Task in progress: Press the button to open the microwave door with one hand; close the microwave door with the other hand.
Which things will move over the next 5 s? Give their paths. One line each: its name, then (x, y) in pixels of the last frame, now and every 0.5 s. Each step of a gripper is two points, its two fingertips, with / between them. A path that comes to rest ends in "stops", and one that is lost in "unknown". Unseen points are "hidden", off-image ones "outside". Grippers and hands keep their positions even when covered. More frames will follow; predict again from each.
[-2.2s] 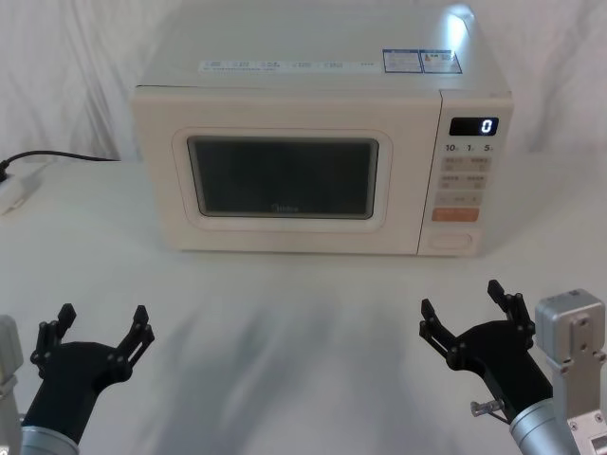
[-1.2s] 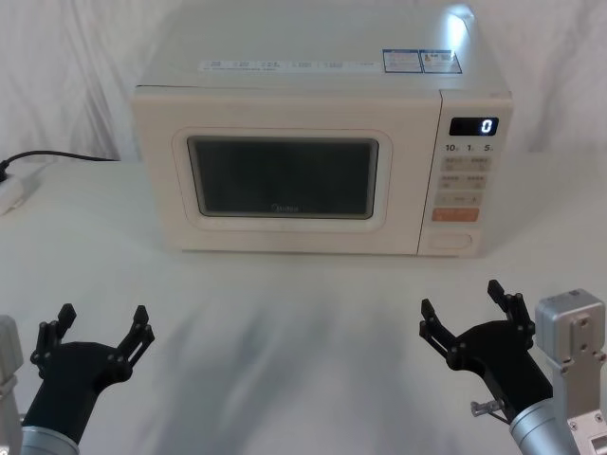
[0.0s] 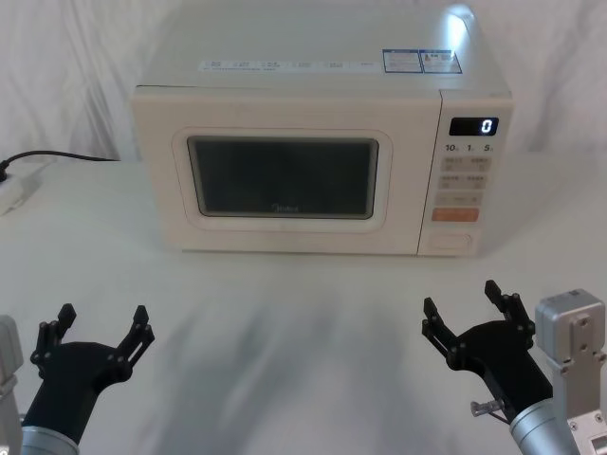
robot's right gripper: (426, 293)/(486, 279) (439, 290)/(472, 282) (455, 290)/(461, 288) (467, 287)/(469, 287) (472, 270)/(474, 270) (452, 258)/(454, 257) (431, 251)/(432, 250) (440, 248)/(441, 248) (441, 247)/(442, 246) (445, 241)/(447, 241) (442, 238)/(444, 237)

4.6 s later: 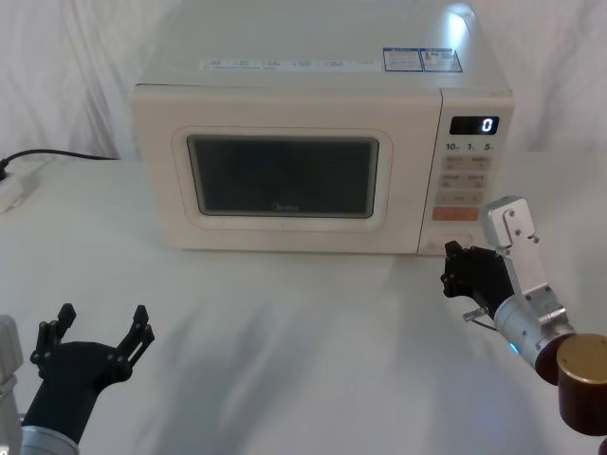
white microwave door with window: (288, 173) (288, 173) (288, 173) (288, 173) (288, 173) (288, 173) (286, 173) (278, 207) (235, 249) (209, 264) (196, 270)
robot's right gripper: (446, 240)/(447, 240) (442, 237)/(443, 236) (443, 237)/(444, 237) (448, 235)/(450, 234) (448, 234)/(450, 234) (447, 233)/(449, 232) (443, 230)/(445, 229) (441, 230)/(442, 229) (448, 228)/(449, 228) (452, 236)/(454, 236) (455, 242)/(456, 242)

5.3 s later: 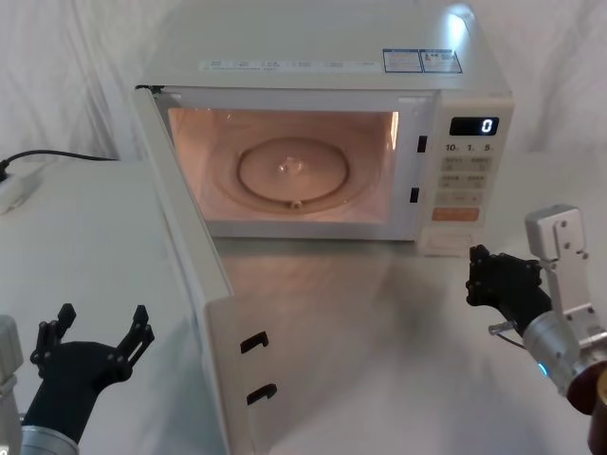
robot's left gripper: (67, 305)/(136, 305) (67, 305)/(136, 305) (67, 305)/(136, 305) (67, 305)/(136, 305) (67, 305)/(136, 305) (67, 305)/(136, 305) (67, 305)/(136, 305) (67, 305)/(136, 305) (67, 305)/(136, 305) (76, 304)/(128, 304) (92, 306)/(110, 306)
robot's right gripper: (471, 244)/(473, 243) (500, 250)/(527, 244) (508, 261)/(563, 252) (519, 263)/(581, 253) stops

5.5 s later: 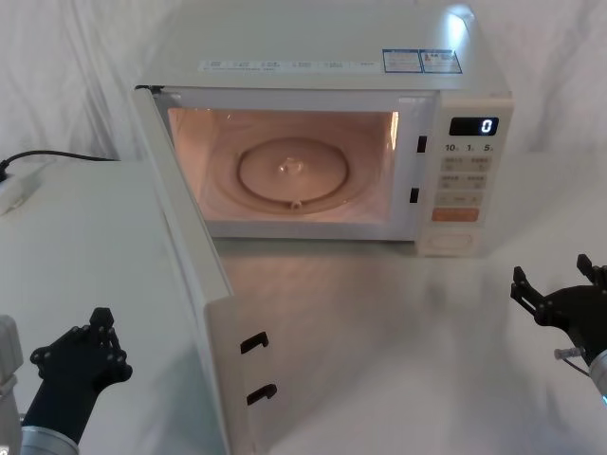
white microwave door with window: (196, 270) (196, 270) (196, 270) (204, 266) (217, 260) (236, 249) (256, 232) (273, 215) (281, 203) (284, 193) (287, 184)
robot's left gripper: (98, 309)/(100, 309) (79, 302)/(81, 302) (80, 266)/(81, 266) (136, 241)/(138, 241) (179, 230)/(180, 230) (222, 217)/(224, 218) (246, 185)/(248, 186) (273, 166)/(274, 166) (283, 141)/(285, 141) (284, 132)/(286, 132) (283, 125)/(285, 125)

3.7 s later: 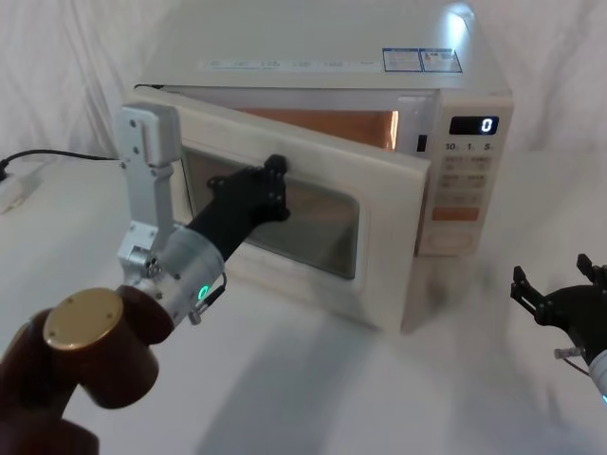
white microwave door with window: (280, 209) (282, 199) (285, 190) (288, 180) (291, 175) stops
robot's left gripper: (278, 156)/(280, 156) (287, 137)/(289, 137) (282, 126)/(283, 126) (286, 125)/(288, 125) (296, 118)/(297, 118) (298, 115)/(300, 115) (298, 116)/(300, 117) (298, 118)/(300, 118) (298, 119)/(300, 119) (289, 130)/(290, 130) (237, 146)/(260, 151)

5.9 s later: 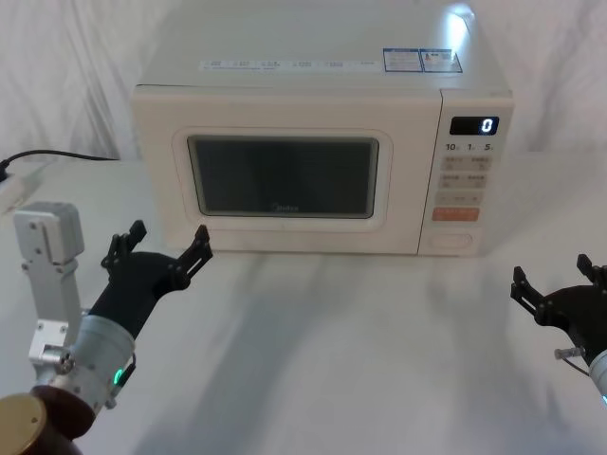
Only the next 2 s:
robot's left gripper: (141, 222)/(200, 225) (121, 242)/(180, 243) (113, 252)/(172, 251) stops

